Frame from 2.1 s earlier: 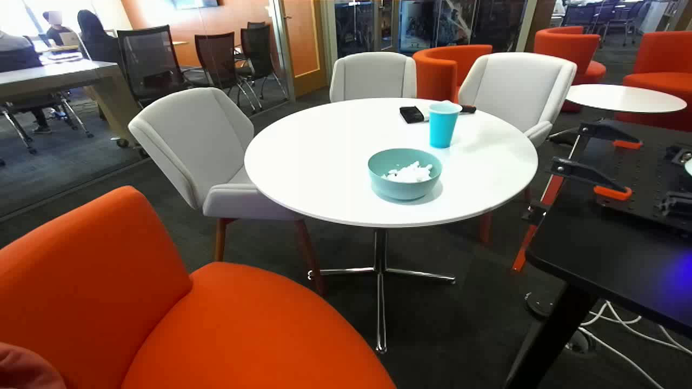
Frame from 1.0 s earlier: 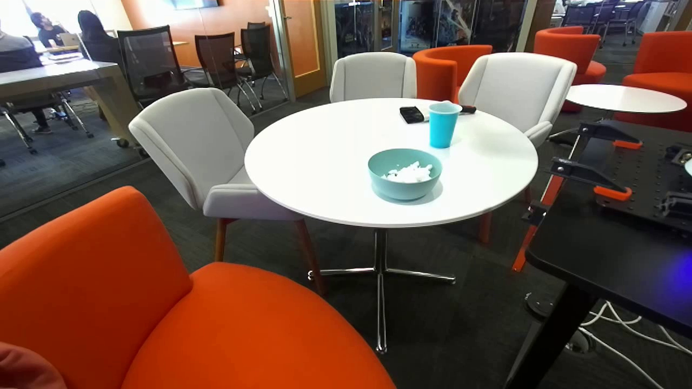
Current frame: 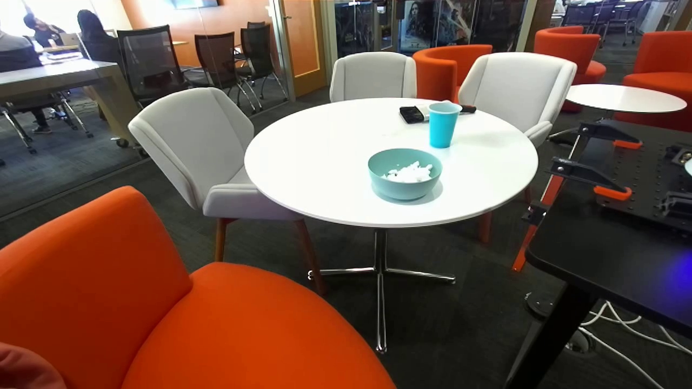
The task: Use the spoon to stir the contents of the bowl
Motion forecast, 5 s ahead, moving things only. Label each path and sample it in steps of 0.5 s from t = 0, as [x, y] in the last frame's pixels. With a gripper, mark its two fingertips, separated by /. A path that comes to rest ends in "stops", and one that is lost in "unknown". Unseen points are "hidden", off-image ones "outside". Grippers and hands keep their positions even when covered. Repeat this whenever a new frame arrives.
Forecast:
gripper: [398, 18]/[383, 24] [382, 51]/[369, 55] [371, 84]/[359, 90] [366, 100]/[356, 109] [365, 112]/[355, 122] [364, 113]/[354, 123] [363, 115]/[355, 126] [362, 115]/[355, 127] [365, 118]/[358, 130] [363, 122]/[357, 134] [359, 129]/[357, 133]

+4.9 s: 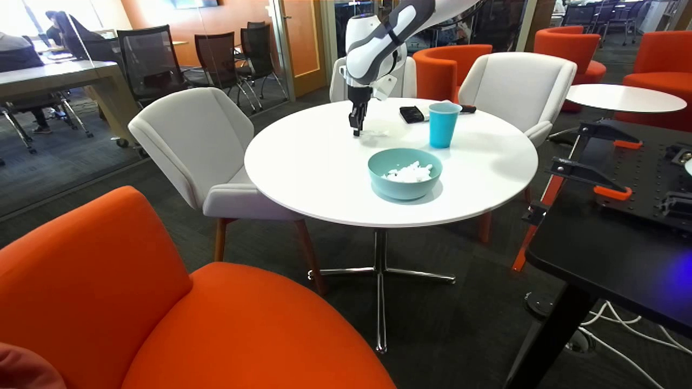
white plastic spoon: [369, 134] [369, 135] [358, 126] [351, 118] [354, 114] [353, 109] [348, 96] [362, 80] [380, 71] [380, 71] [386, 72]
gripper: [360, 129]/[357, 134] [358, 131]/[358, 132] [348, 123]/[348, 124] [341, 112]/[340, 114] [347, 109]/[347, 110] [348, 110]/[347, 112] [335, 91]/[335, 92] [349, 70]/[349, 71] [372, 65]/[373, 65] [369, 65]/[370, 65] [370, 56]/[371, 57]

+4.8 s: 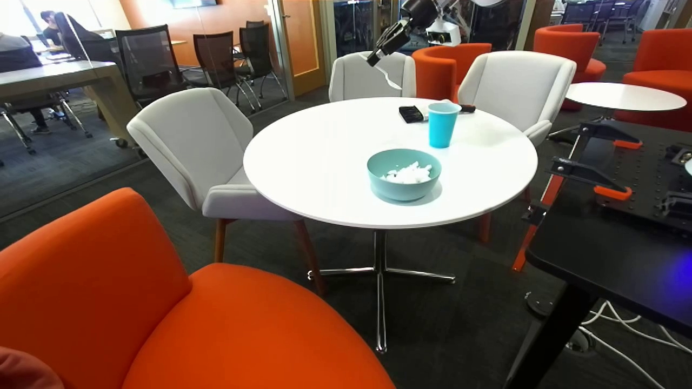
white plastic spoon: [381, 71] [394, 73] [408, 76] [405, 95] [392, 106] [385, 121] [382, 102] [378, 85] [376, 82] [380, 83] [367, 72]
gripper: [369, 64]/[370, 64] [382, 44]/[384, 44] [395, 67]/[397, 68] [393, 88]/[396, 88] [382, 99]/[385, 99] [373, 115]/[376, 115] [377, 107]/[381, 108] [362, 74]/[366, 74] [367, 84]/[373, 84] [370, 86]/[376, 86] [339, 60]/[343, 60]

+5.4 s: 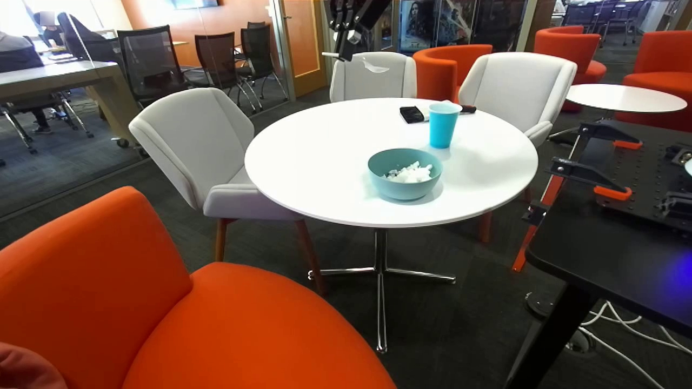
white plastic spoon: [357, 63] [344, 56] [368, 68] [375, 70] [403, 57] [426, 47] [431, 52] [435, 58] [434, 60] [425, 57] [430, 61]
gripper: [338, 61]/[343, 61] [322, 50]/[324, 50] [350, 66]/[351, 66] [352, 67]/[353, 67] [368, 49]/[368, 51] [410, 47]/[409, 49] [418, 51]/[418, 54] [415, 56]/[413, 59] [416, 54]/[413, 57] [405, 40]/[400, 42] [409, 22]/[404, 24]

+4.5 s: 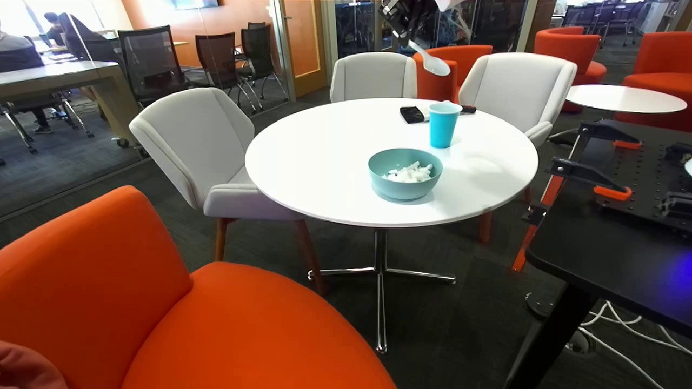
white plastic spoon: [425, 57] [430, 61] [434, 64] [441, 71] hidden hidden hidden hidden hidden hidden hidden
gripper: [405, 41]/[401, 43] [408, 24]/[402, 25] [429, 34]/[424, 36] [436, 41]/[430, 43] [419, 81]/[415, 83] [397, 104]/[392, 105] [395, 106]/[390, 107] [403, 94]/[398, 95] [398, 88]/[394, 88] [403, 110]/[398, 110] [402, 136]/[398, 137]

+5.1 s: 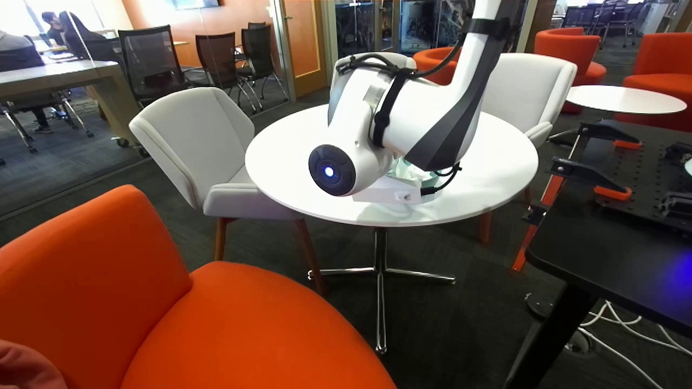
gripper: [403, 139]/[399, 139] [405, 129]/[401, 129] [404, 137]/[400, 136] [408, 144]/[404, 144] [425, 134]/[421, 134] [417, 120]/[413, 120] [401, 126]/[397, 126] [382, 141]/[377, 142] [384, 146]/[379, 146] [396, 147]/[391, 148] [403, 131]/[399, 132]

